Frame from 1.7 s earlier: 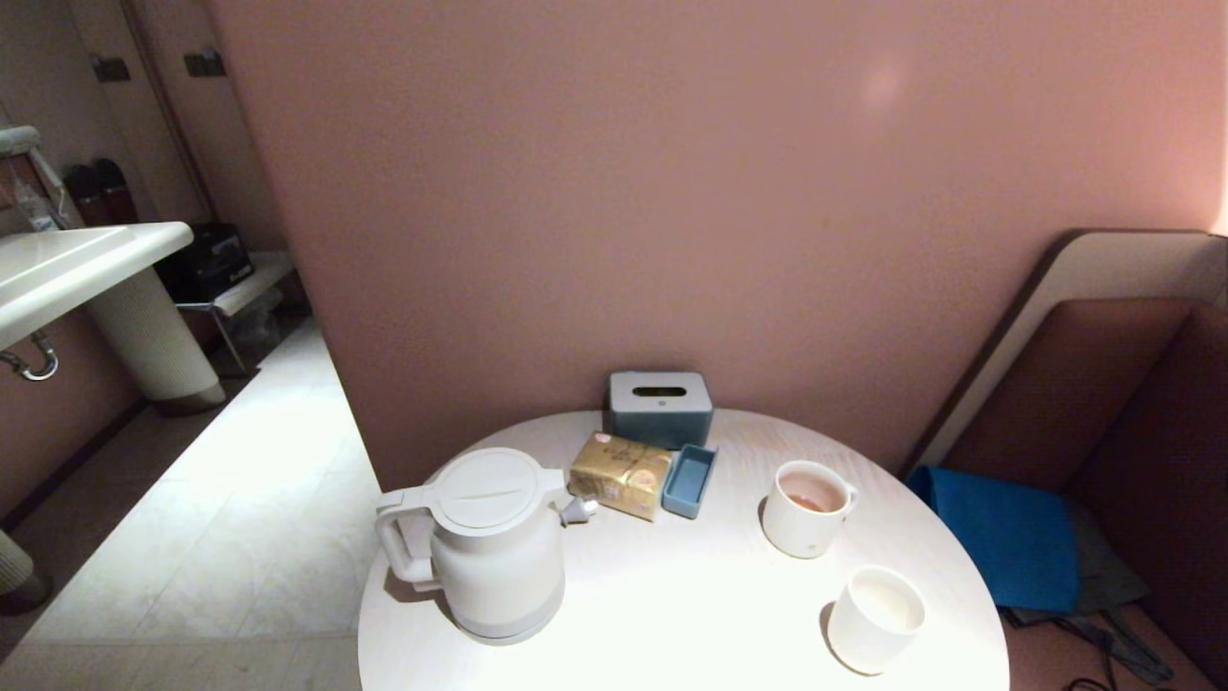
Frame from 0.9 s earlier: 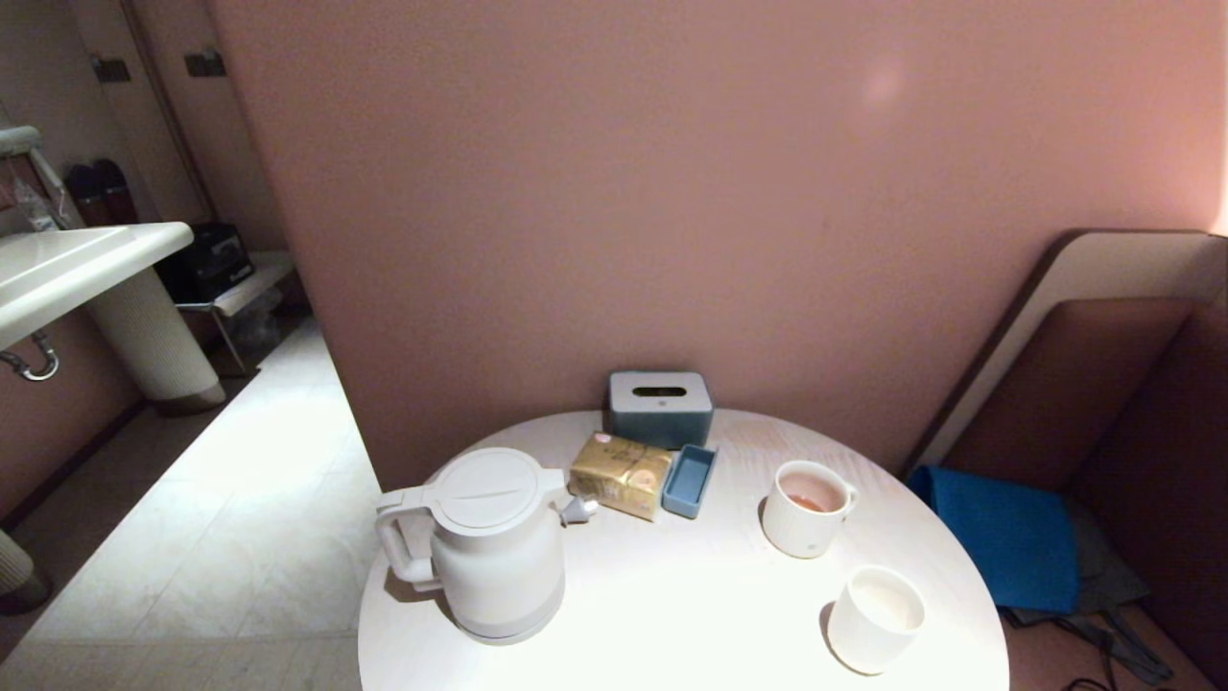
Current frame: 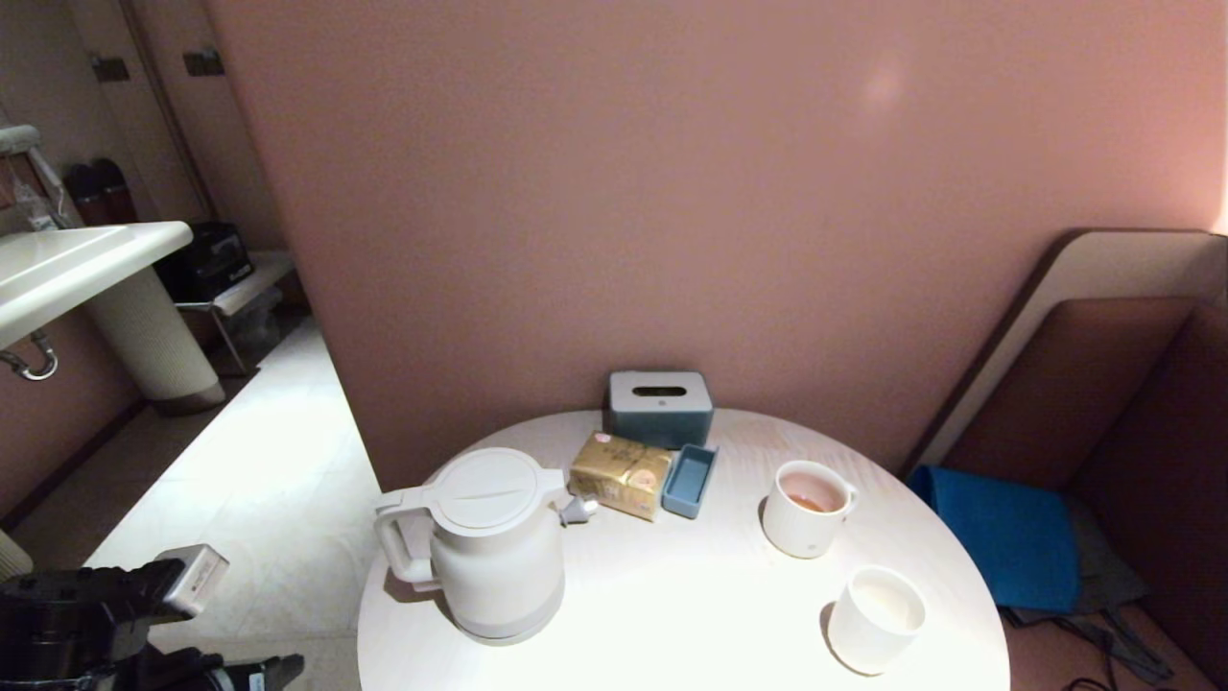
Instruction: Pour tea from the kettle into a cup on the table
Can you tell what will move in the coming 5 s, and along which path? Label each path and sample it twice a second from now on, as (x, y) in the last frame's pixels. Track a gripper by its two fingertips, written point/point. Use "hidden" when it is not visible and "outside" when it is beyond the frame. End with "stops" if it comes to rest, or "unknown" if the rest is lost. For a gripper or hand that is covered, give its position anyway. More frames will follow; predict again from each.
robot's left gripper: (302, 643)/(306, 642) (361, 560)/(364, 559) (355, 554)/(389, 550) (350, 546)/(415, 539) (343, 564)/(420, 556) (352, 540)/(431, 531) (359, 516)/(437, 508) (358, 501)/(437, 496) stops

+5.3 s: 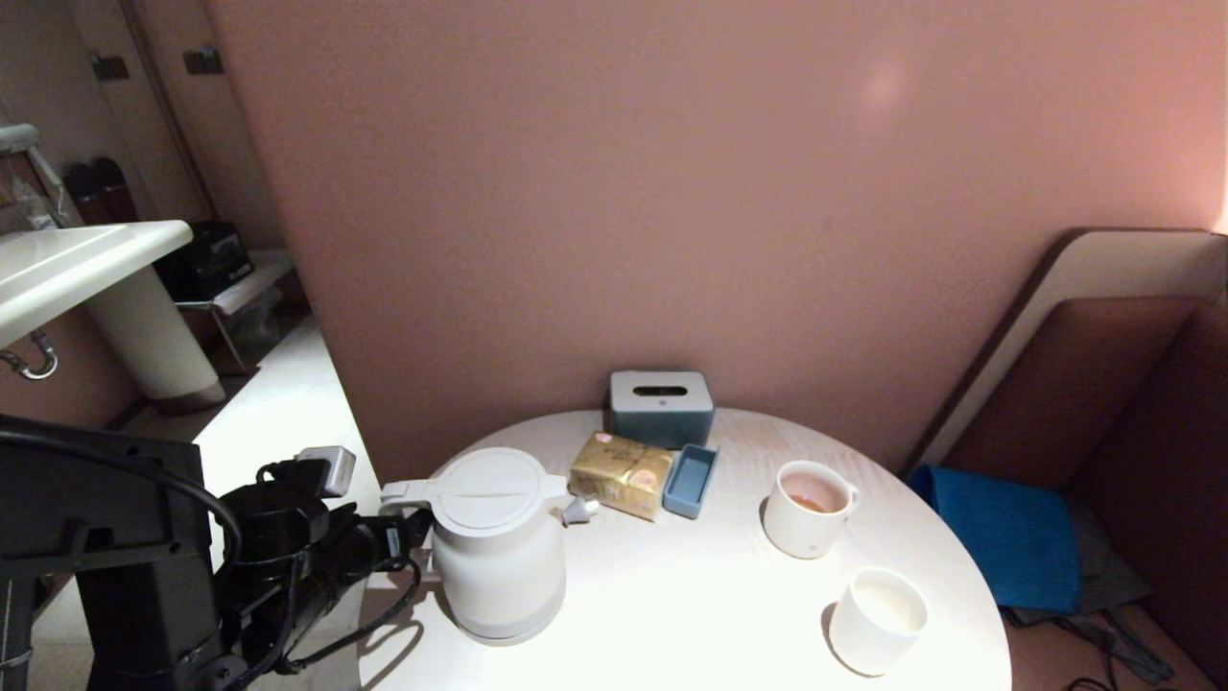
white electric kettle: (493, 541) (493, 541) (493, 541) (491, 541) (486, 543) (483, 517) (515, 487) (562, 470) (646, 460) (700, 456) (755, 478)
robot's left gripper: (360, 499)/(439, 497) (360, 500)/(439, 497) (359, 496)/(439, 493) (375, 494)/(422, 493) (391, 494)/(406, 493) (395, 459)/(410, 458) (399, 410)/(414, 409) (460, 383)/(476, 384) (552, 363)/(570, 366) (605, 357)/(623, 362) (663, 365)/(681, 371)

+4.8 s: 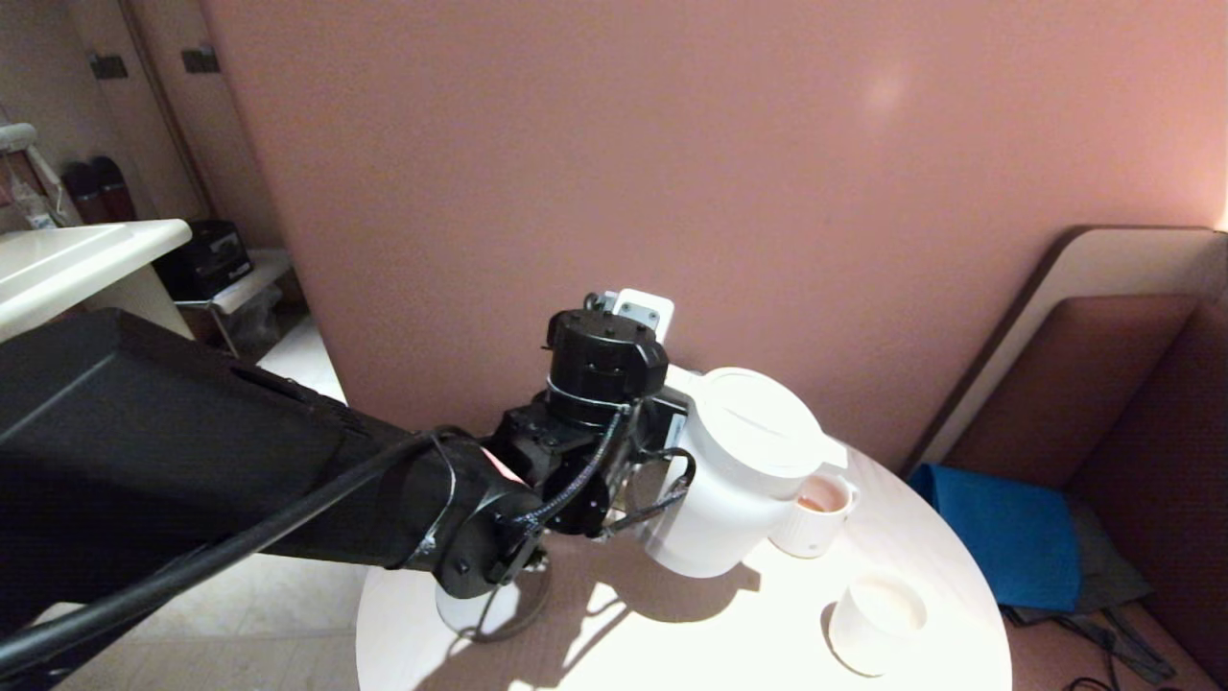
white electric kettle: (735, 468) (782, 494) (798, 539) (797, 531) (797, 519) (798, 507) (798, 503) (797, 500) (796, 496) (796, 491) (796, 485)
robot's left gripper: (639, 362)/(657, 367) (695, 382)/(712, 389) (719, 417)/(735, 426) (733, 411)/(748, 421) (742, 392)/(755, 404) (759, 369)/(773, 382) (763, 372)/(775, 385) (771, 377)/(783, 391) (785, 366)/(796, 380) (786, 368)/(796, 383) (794, 356)/(803, 371)

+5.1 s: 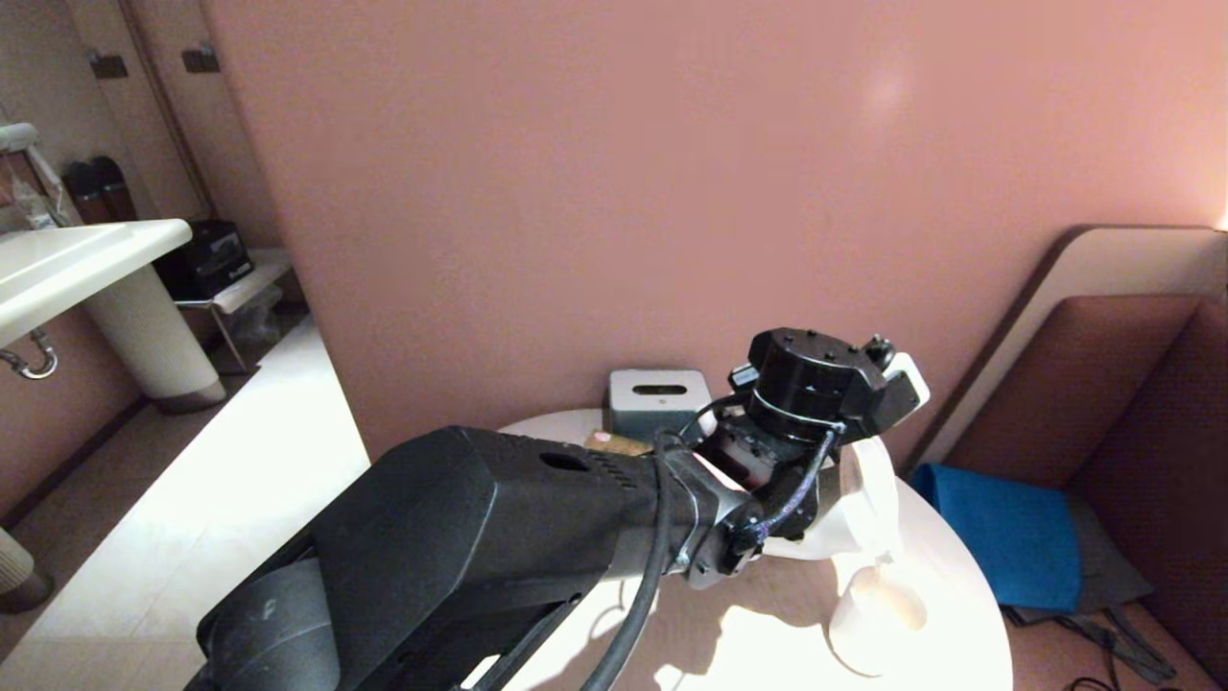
robot's left gripper: (796, 358)/(805, 373) (803, 361)/(811, 377) (805, 364)/(813, 379) (809, 364)/(816, 380) (814, 361)/(821, 377) (816, 360)/(823, 376) (820, 358)/(826, 374) (825, 360)/(831, 376) stops

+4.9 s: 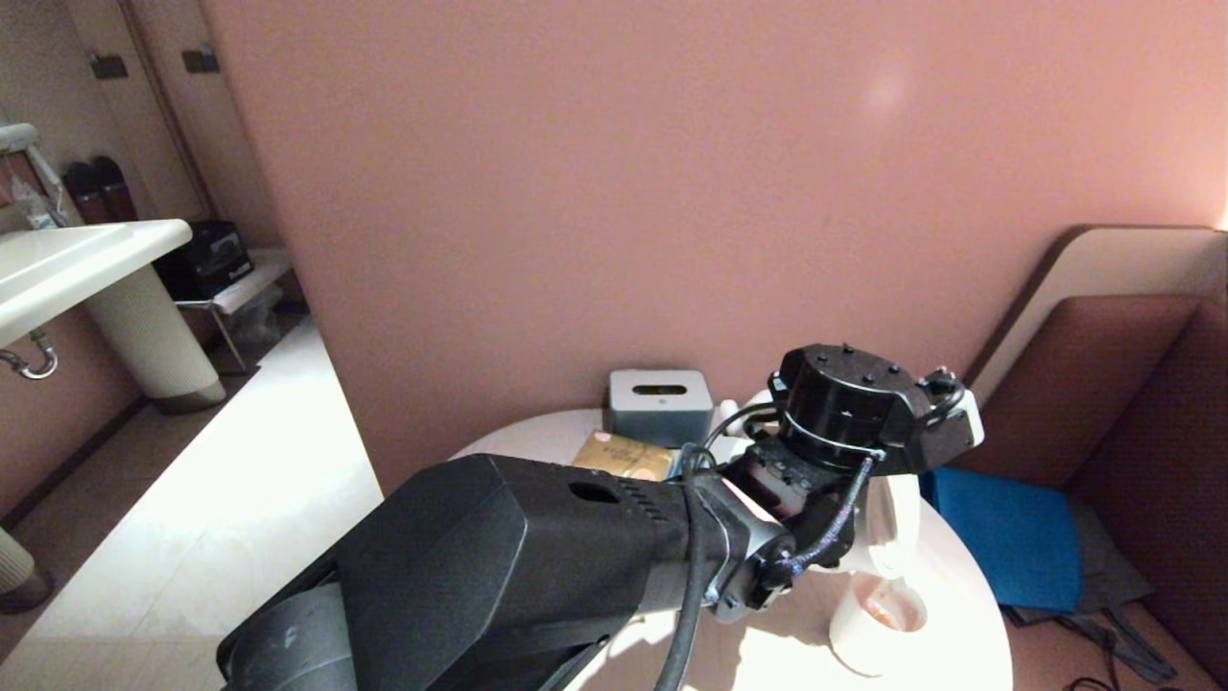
white electric kettle: (816, 493) (807, 489) (803, 489) (807, 496) (810, 503) (811, 530) (730, 521) (642, 509) (554, 497) (495, 510) (475, 540)
robot's left gripper: (831, 363)/(837, 379) (829, 356)/(835, 372) (813, 357)/(821, 372) (799, 370)/(809, 384) (766, 377)/(779, 389) (728, 410)/(745, 418) (662, 422)/(679, 425) (560, 414)/(577, 413) (439, 429)/(456, 427) (389, 450)/(406, 446) (375, 499)/(391, 495)

